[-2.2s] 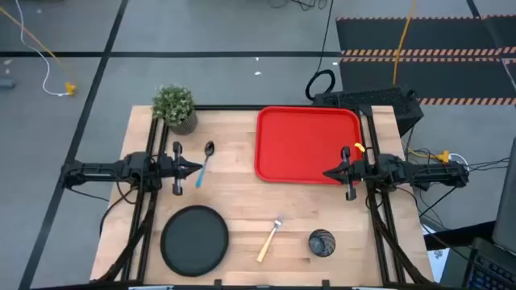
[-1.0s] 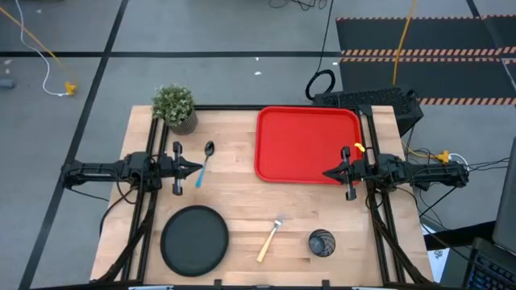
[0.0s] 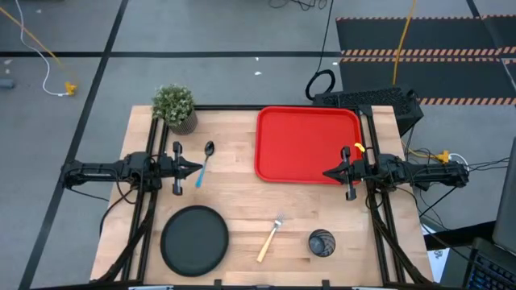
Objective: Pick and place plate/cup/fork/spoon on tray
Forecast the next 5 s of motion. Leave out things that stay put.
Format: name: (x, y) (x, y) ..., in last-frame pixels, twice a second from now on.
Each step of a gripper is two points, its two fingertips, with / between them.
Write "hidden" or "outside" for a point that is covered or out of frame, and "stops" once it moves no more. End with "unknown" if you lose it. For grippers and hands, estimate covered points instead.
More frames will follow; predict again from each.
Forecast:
robot's left gripper: (203, 166)/(203, 167) (203, 166)/(203, 167) (203, 166)/(203, 167) (203, 166)/(203, 167) (202, 164)/(202, 165) (194, 158)/(194, 159) (199, 171)/(199, 172) (238, 216)/(238, 218) (258, 233)/(258, 235) (257, 237)/(257, 238) (263, 225)/(263, 226)
robot's right gripper: (322, 175)/(322, 175) (325, 170)/(325, 170) (342, 158)/(342, 158) (342, 151)/(342, 151) (330, 160)/(330, 160) (321, 182)/(321, 182) (313, 200)/(313, 200) (314, 209)/(314, 209) (325, 231)/(325, 231) (335, 256)/(335, 255) (343, 265)/(340, 255)

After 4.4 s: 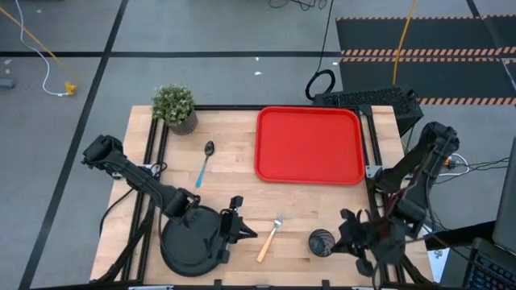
dark translucent cup: (322, 243) (322, 243) (322, 243) (323, 242) (325, 239) (324, 231) (323, 206) (325, 169) (330, 139) (335, 115) (340, 115)
robot's left gripper: (257, 236)/(257, 238) (262, 228)/(261, 229) (265, 219)/(264, 221) (266, 214)/(266, 216) (267, 213)/(267, 215) (267, 213)/(267, 214) (267, 213)/(267, 214) (268, 210)/(268, 212) (270, 203)/(270, 204) stops
robot's right gripper: (334, 252)/(334, 252) (342, 268)/(340, 259) (335, 257)/(331, 245) (333, 259)/(328, 248) (330, 254)/(328, 249) (328, 249)/(328, 249) (325, 223)/(325, 223) (323, 179)/(323, 179) (324, 146)/(324, 146) (324, 119)/(324, 119) (331, 120)/(331, 120)

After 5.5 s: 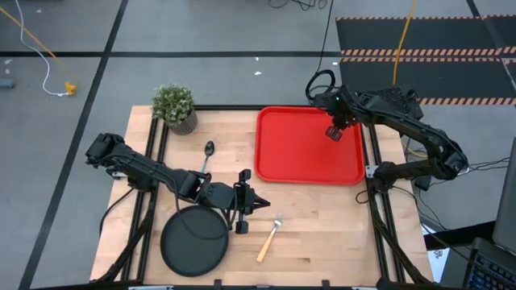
robot's left gripper: (271, 203)/(271, 204) (271, 203)/(271, 204) (271, 203)/(271, 204) (271, 203)/(271, 204) (271, 203)/(271, 204) (271, 203)/(271, 204) (270, 202)/(270, 203) (258, 201)/(258, 202) (231, 237)/(232, 241) (206, 275)/(209, 282) (207, 276)/(209, 283)
robot's right gripper: (335, 120)/(335, 119) (341, 117)/(342, 117) (342, 119)/(343, 119) (341, 116)/(342, 115) (341, 116)/(344, 113) (337, 116)/(343, 110) (325, 119)/(332, 110) (315, 168)/(314, 156) (309, 182)/(307, 169) (305, 185)/(303, 172) (301, 186)/(299, 173)

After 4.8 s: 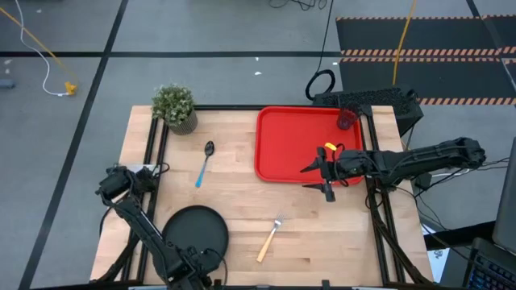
round black plate: (194, 241) (194, 242) (194, 240) (198, 236) (208, 221) (237, 188) (267, 155) (290, 135) (303, 136) (307, 138) (311, 139)
robot's left gripper: (206, 276)/(209, 283) (207, 269)/(210, 276) (206, 270)/(209, 277) (209, 271)/(209, 272) (211, 258)/(211, 258) (231, 222)/(231, 222) (257, 183)/(257, 183) (280, 161)/(280, 161) (294, 163)/(294, 163) (297, 164)/(297, 164) (298, 166)/(297, 167)
robot's right gripper: (302, 185)/(300, 172) (300, 186)/(299, 173) (300, 186)/(299, 173) (300, 186)/(299, 173) (300, 186)/(299, 173) (309, 184)/(307, 172) (321, 183)/(321, 170) (329, 178)/(329, 165) stops

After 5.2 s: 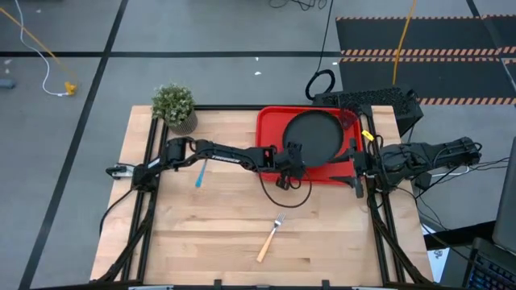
robot's left gripper: (302, 165)/(301, 165) (303, 163)/(302, 166) (301, 152)/(301, 156) (282, 146)/(283, 149) (281, 147)/(281, 147) (287, 150)/(287, 150) (282, 153)/(283, 154) (282, 194)/(282, 195) (289, 232)/(292, 239) (283, 240)/(289, 251) (278, 234)/(283, 245)
robot's right gripper: (328, 177)/(327, 164) (329, 178)/(327, 164) (329, 178)/(328, 164) (329, 178)/(328, 165) (327, 179)/(326, 166) (327, 180)/(326, 166) (327, 180)/(326, 166) (324, 181)/(324, 168) (325, 201)/(319, 190) (315, 191)/(313, 180) (313, 193)/(311, 181)

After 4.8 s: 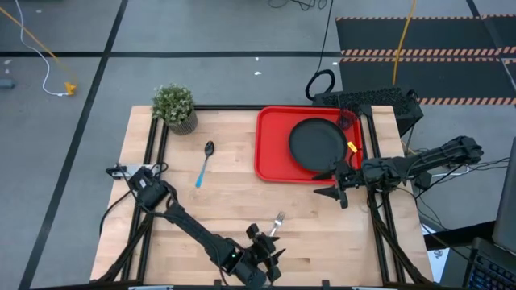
fork with wooden handle: (271, 238) (271, 238) (267, 231) (268, 219) (271, 202) (275, 185) (279, 155) (283, 140) (282, 138) (280, 140) (280, 144)
robot's left gripper: (281, 238)/(286, 249) (273, 229)/(279, 238) (266, 224)/(272, 232) (264, 225)/(266, 228) (266, 220)/(268, 222) (275, 189)/(277, 191) (280, 150)/(282, 151) (283, 139)/(286, 139) (282, 135)/(284, 135) (281, 138)/(283, 138) (281, 143)/(283, 143)
robot's right gripper: (314, 190)/(312, 179) (313, 193)/(311, 181) (314, 192)/(311, 179) (314, 192)/(311, 179) (314, 192)/(311, 179) (315, 188)/(312, 175) (314, 176)/(315, 162) (314, 169)/(317, 156) (316, 164)/(320, 151) stops

